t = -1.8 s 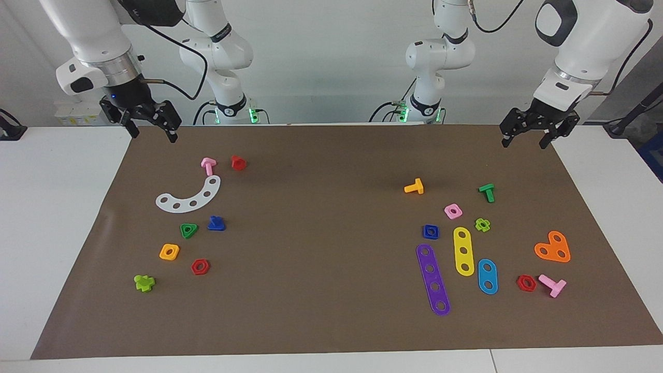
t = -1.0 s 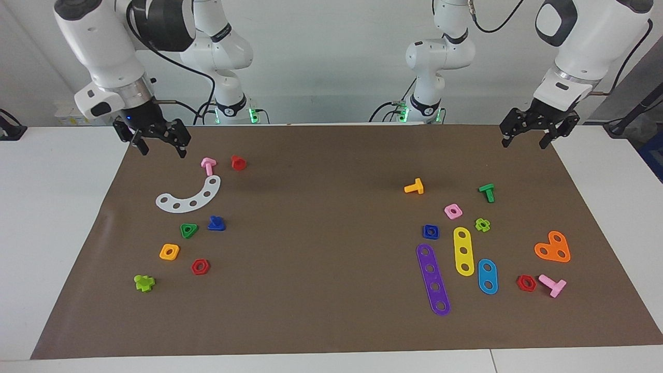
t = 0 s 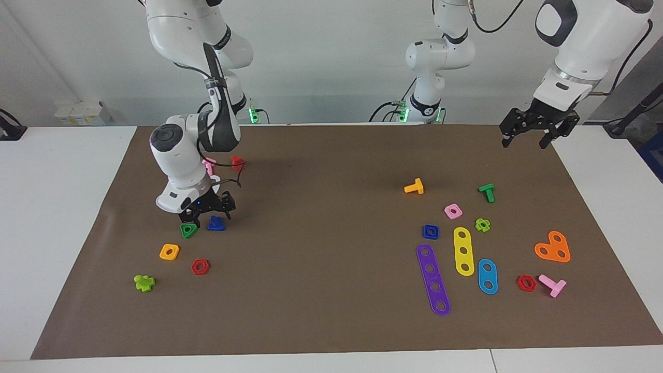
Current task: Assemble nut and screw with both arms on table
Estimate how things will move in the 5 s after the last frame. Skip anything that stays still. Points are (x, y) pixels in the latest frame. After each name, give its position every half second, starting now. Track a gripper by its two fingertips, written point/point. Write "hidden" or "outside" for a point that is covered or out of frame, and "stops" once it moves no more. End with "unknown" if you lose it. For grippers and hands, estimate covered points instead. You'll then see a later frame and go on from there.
blue screw with triangular head: (217, 224) (217, 224) (217, 224) (217, 225) (254, 218) (311, 212) (336, 219) (338, 224) stops
robot's left gripper: (508, 144)/(543, 145) (508, 144)/(543, 145) (508, 144)/(542, 145) (508, 144)/(543, 145) (507, 144)/(542, 145) (507, 144)/(542, 145) (507, 144)/(542, 145) (500, 147)/(532, 147) (478, 178)/(508, 179) (452, 213)/(480, 216) (428, 231)/(454, 234)
robot's right gripper: (200, 225)/(228, 218) (209, 225)/(222, 222) (211, 227)/(220, 224) (213, 226)/(219, 225) (239, 219)/(246, 218) (315, 211)/(321, 211) (335, 221)/(340, 222) (333, 225)/(343, 226) (296, 218)/(327, 223) (229, 188)/(263, 195) (156, 160)/(191, 164)

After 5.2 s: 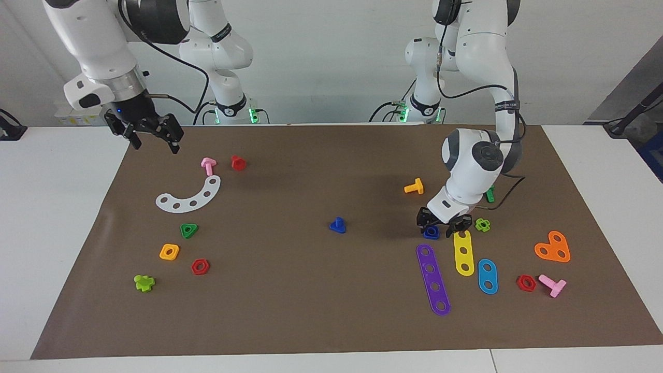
blue square nut: (430, 232) (430, 232) (430, 232) (431, 233) (412, 227) (381, 222) (349, 218) (342, 217) stops
robot's left gripper: (423, 231)/(447, 235) (421, 229)/(442, 232) (422, 229)/(439, 232) (424, 230)/(438, 232) (411, 225)/(425, 227) (361, 213)/(375, 214) (340, 215)/(354, 216) (333, 213)/(347, 215) stops
robot's right gripper: (139, 146)/(174, 151) (129, 136)/(166, 141) stops

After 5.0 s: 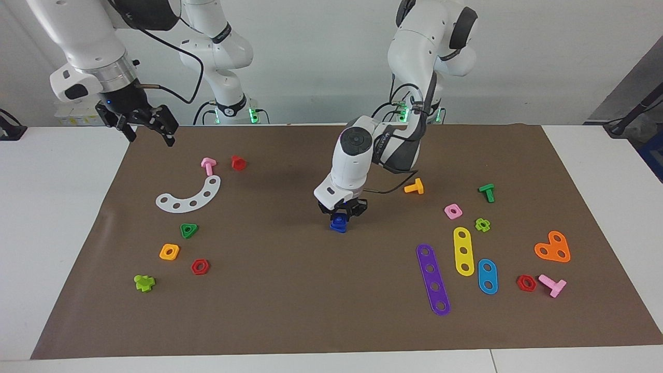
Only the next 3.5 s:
robot's left gripper: (332, 218)/(346, 219) (327, 218)/(350, 220) (340, 214)/(370, 214) (427, 193)/(459, 192) (491, 164)/(524, 164) (482, 151)/(517, 148) (486, 149)/(520, 146) (492, 149)/(525, 147)

